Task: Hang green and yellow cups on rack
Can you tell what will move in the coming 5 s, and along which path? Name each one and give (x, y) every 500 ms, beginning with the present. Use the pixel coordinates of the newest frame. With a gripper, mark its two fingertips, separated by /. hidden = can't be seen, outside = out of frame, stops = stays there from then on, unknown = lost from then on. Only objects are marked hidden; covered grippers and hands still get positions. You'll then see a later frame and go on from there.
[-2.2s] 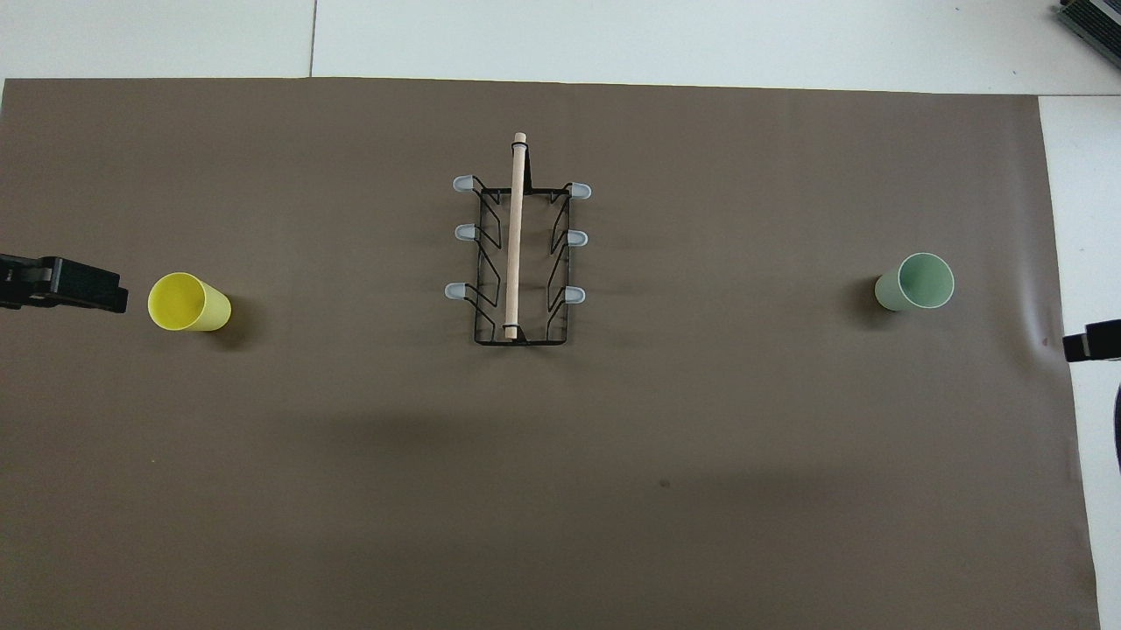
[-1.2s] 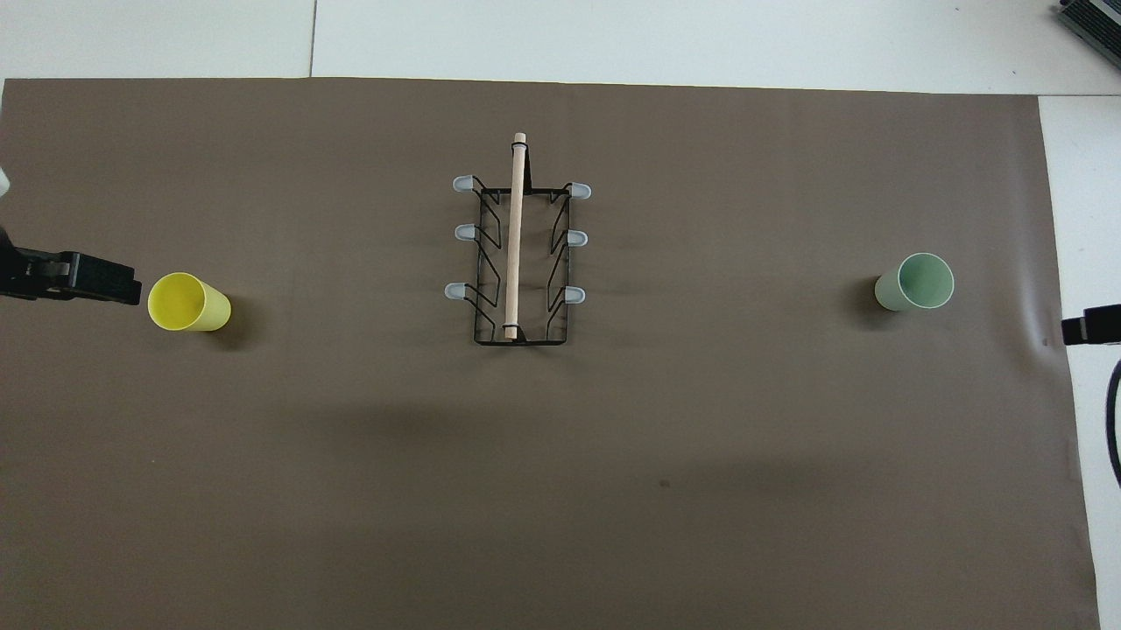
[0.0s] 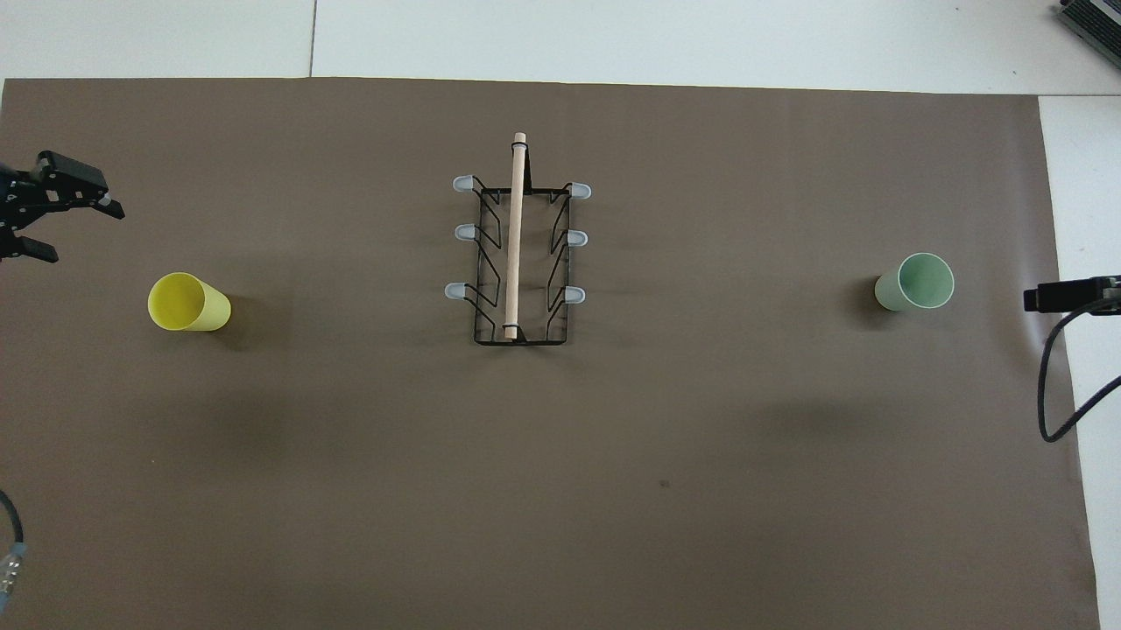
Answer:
yellow cup: (189, 303) (189, 303) (189, 303) (189, 303) (189, 303) (189, 303) (189, 303) (191, 303) (194, 305) (190, 300) (167, 273)
robot's left gripper: (117, 208)/(55, 250) (114, 215)/(83, 275) (108, 216)/(103, 282) (114, 249)/(118, 312) (143, 278)/(155, 338) (159, 270)/(178, 328) (180, 276)/(201, 332) (187, 277)/(208, 335) (207, 278)/(227, 332) (201, 264)/(217, 306) (176, 231)/(191, 277)
robot's right gripper: (1117, 298)/(1033, 300) (1075, 281)/(999, 282) (1044, 272)/(974, 270) (1025, 260)/(960, 257) (1035, 242)/(972, 245) (1029, 257)/(959, 281) (1006, 271)/(939, 299) (1016, 281)/(956, 323) (1041, 287)/(993, 341) (1037, 277)/(1002, 340) (1014, 270)/(991, 336)

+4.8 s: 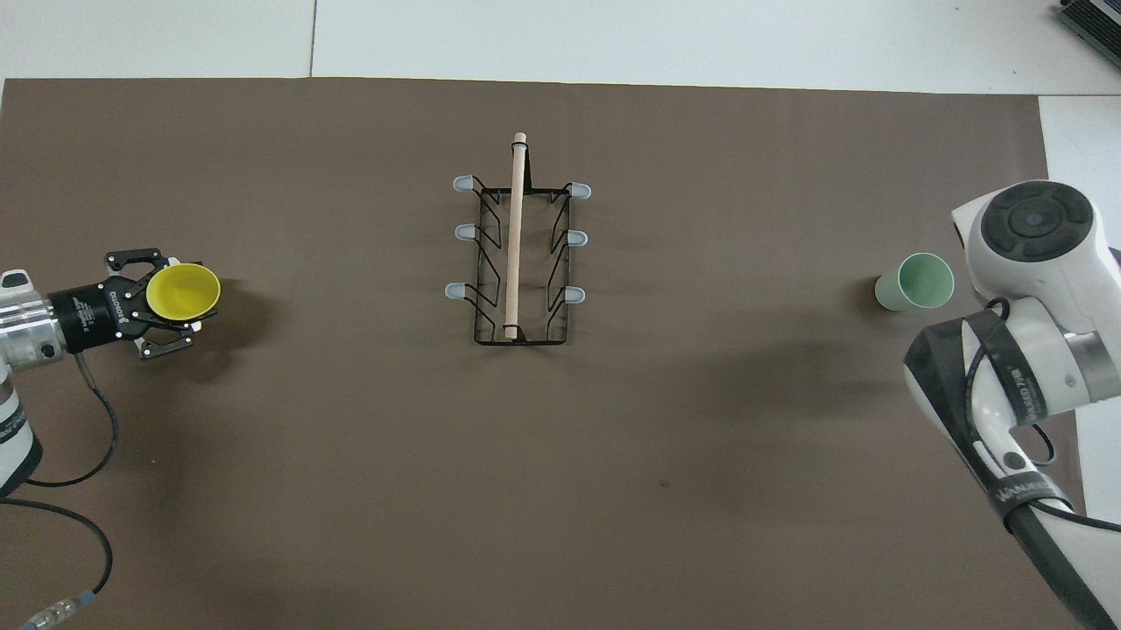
yellow cup: (184, 290) (156, 261) (161, 251) (197, 244) (240, 240) (317, 236) (356, 233) (375, 238) (399, 255) (416, 266) (430, 273)
robot's left gripper: (185, 242)/(203, 285) (166, 221)/(177, 270) (174, 213)/(172, 264) (213, 200)/(199, 251) (286, 192)/(265, 242) (341, 194)/(318, 243) (381, 205)/(349, 246) (411, 215)/(370, 249) (426, 230)/(385, 262) (445, 239)/(406, 271) (458, 245)/(420, 277)
robot's right gripper: (1023, 273)/(996, 338) (1000, 261)/(984, 328) (968, 248)/(967, 314) (953, 245)/(958, 309) (933, 243)/(942, 307) (928, 245)/(939, 307) (923, 249)/(933, 310) (898, 258)/(906, 317) (900, 261)/(910, 320) (904, 265)/(916, 323) (911, 262)/(924, 320)

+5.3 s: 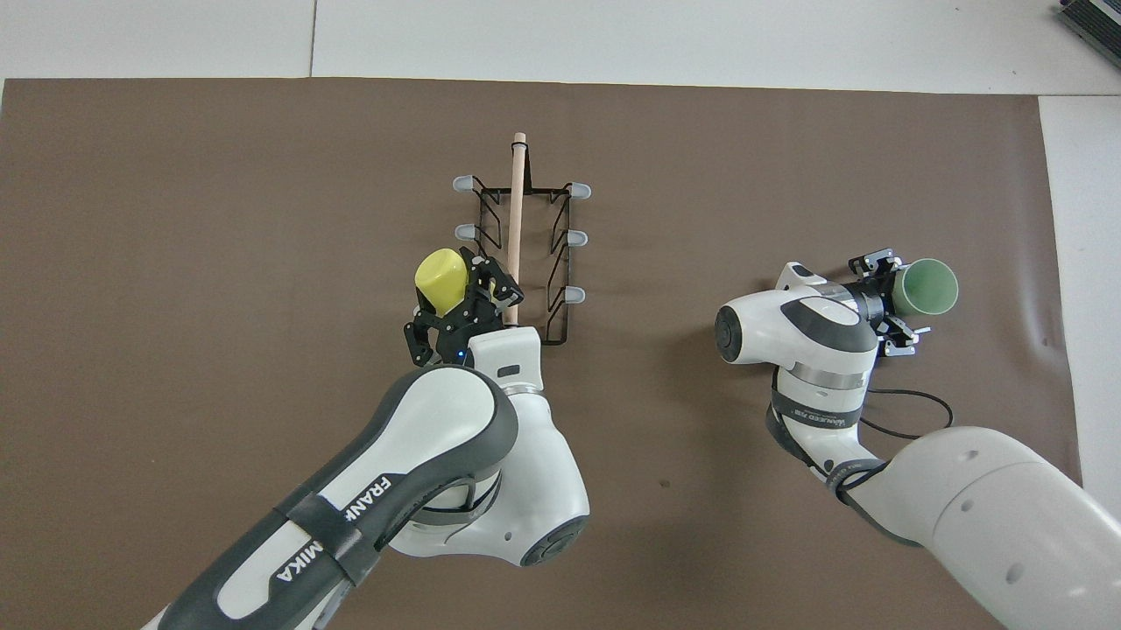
green cup: (921, 289) (922, 291) (930, 293) (937, 289) (947, 281) (1009, 246) (1021, 243) hidden hidden (913, 237) (868, 222)
robot's left gripper: (463, 248)/(424, 282) (483, 255)/(432, 299) (475, 251)/(419, 291) (436, 222)/(375, 261) (390, 190)/(327, 226) (350, 156)/(283, 192) (272, 162)/(194, 185) (205, 225)/(120, 230) (147, 253)/(52, 248) (134, 277)/(38, 267) (135, 289)/(40, 279)
robot's right gripper: (911, 264)/(924, 321) (911, 267)/(925, 323) (922, 271)/(933, 314) (925, 272)/(935, 310) (954, 248)/(963, 288) (998, 223)/(1003, 267) (1003, 223)/(1002, 268) (984, 222)/(976, 267) (957, 228)/(940, 272) (908, 220)/(885, 262) (856, 198)/(827, 236)

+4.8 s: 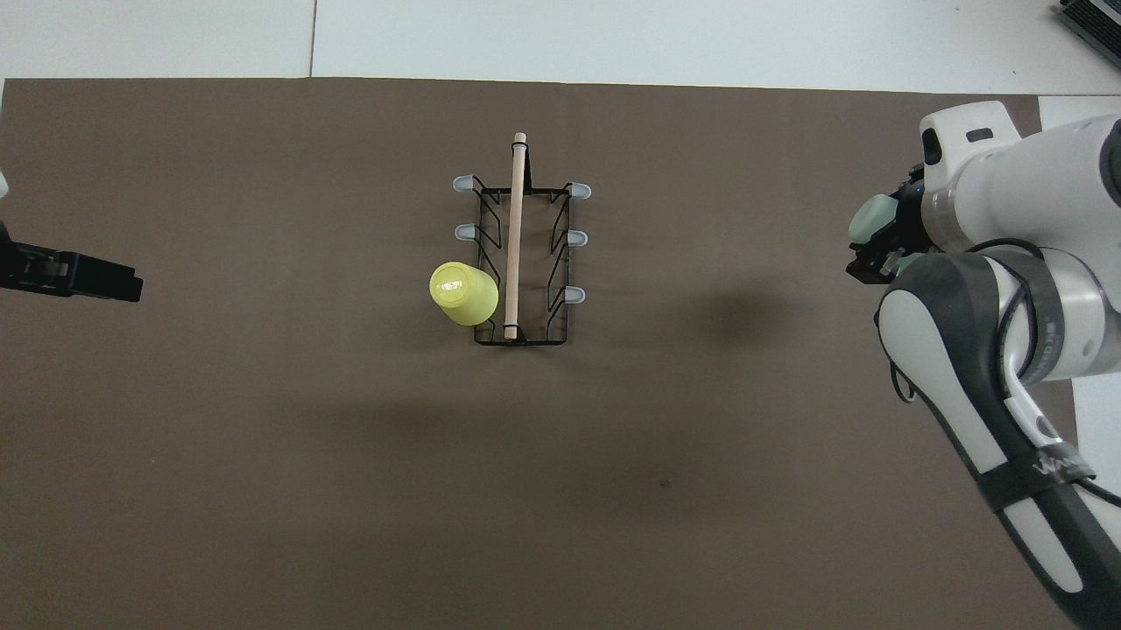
green cup: (888, 227) (835, 209) (786, 174) (767, 158) (758, 183) (737, 204) (699, 226) (681, 237) (645, 253) (631, 262) (608, 270)
robot's right gripper: (879, 205)/(852, 245) (820, 182)/(789, 218) (772, 152)/(739, 184) (752, 129)/(720, 162) (747, 149)/(716, 181) (723, 175)/(693, 204) (681, 194)/(648, 221) (668, 206)/(634, 233) (639, 219)/(605, 245) (630, 227)/(596, 253) (609, 235)/(576, 260)

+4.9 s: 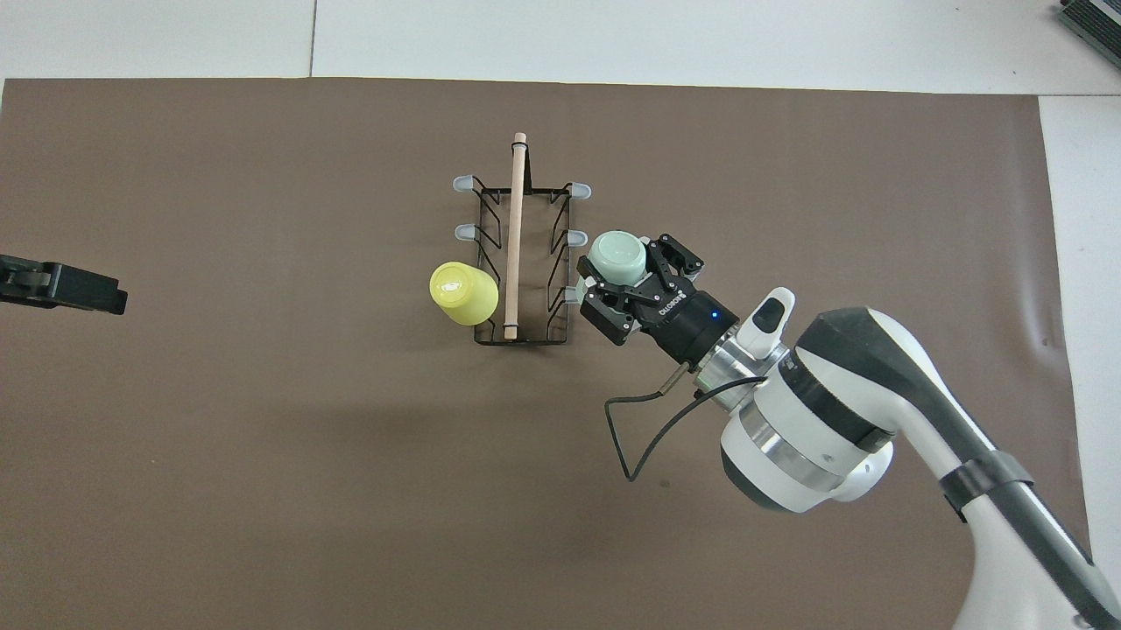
green cup: (611, 270) (598, 273) (594, 274) (586, 277) (578, 289) (570, 304) stops
robot's right gripper: (613, 233)/(580, 258) (599, 239)/(566, 263) (592, 242)/(560, 267) (581, 243)/(548, 268) (585, 241)/(547, 270) (596, 238)/(547, 275) (618, 240)/(566, 273) (640, 237)/(585, 269) (663, 237)/(606, 271) (675, 231)/(618, 267) (695, 208)/(639, 250)

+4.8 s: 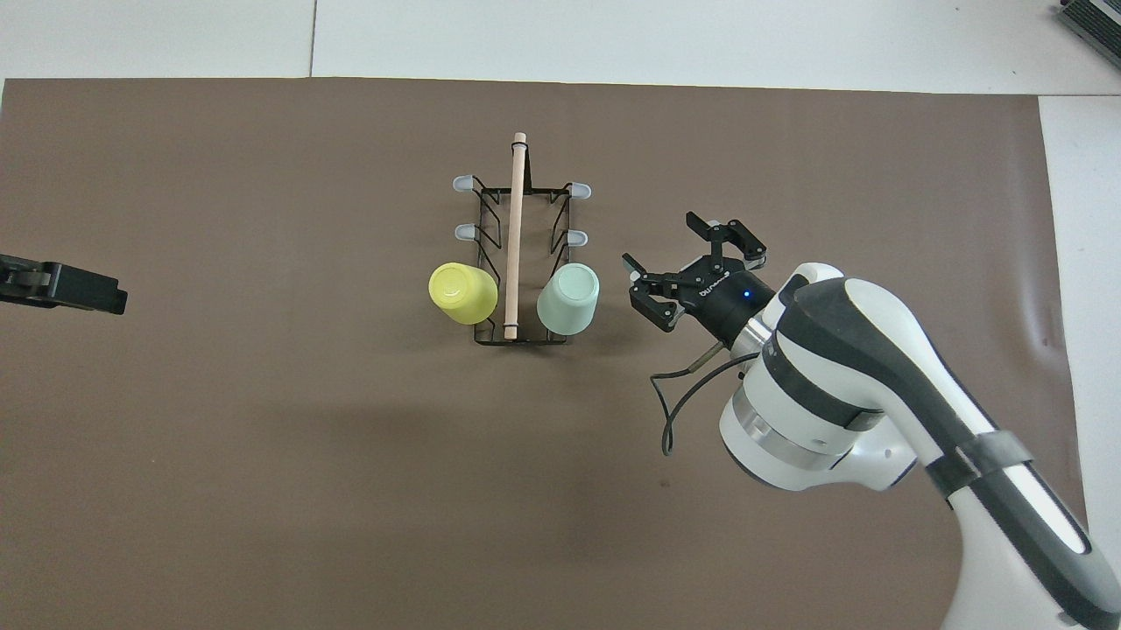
robot's right gripper: (689, 214)/(633, 254) (710, 192)/(656, 241) (735, 172)/(689, 232) (786, 165)/(756, 234) (842, 180)/(831, 252) (891, 212)/(896, 283) (958, 245)/(972, 318) (1013, 271)/(1030, 345) (1025, 292)/(1027, 367) (1053, 316)/(1028, 381) (1080, 331)/(1031, 379)

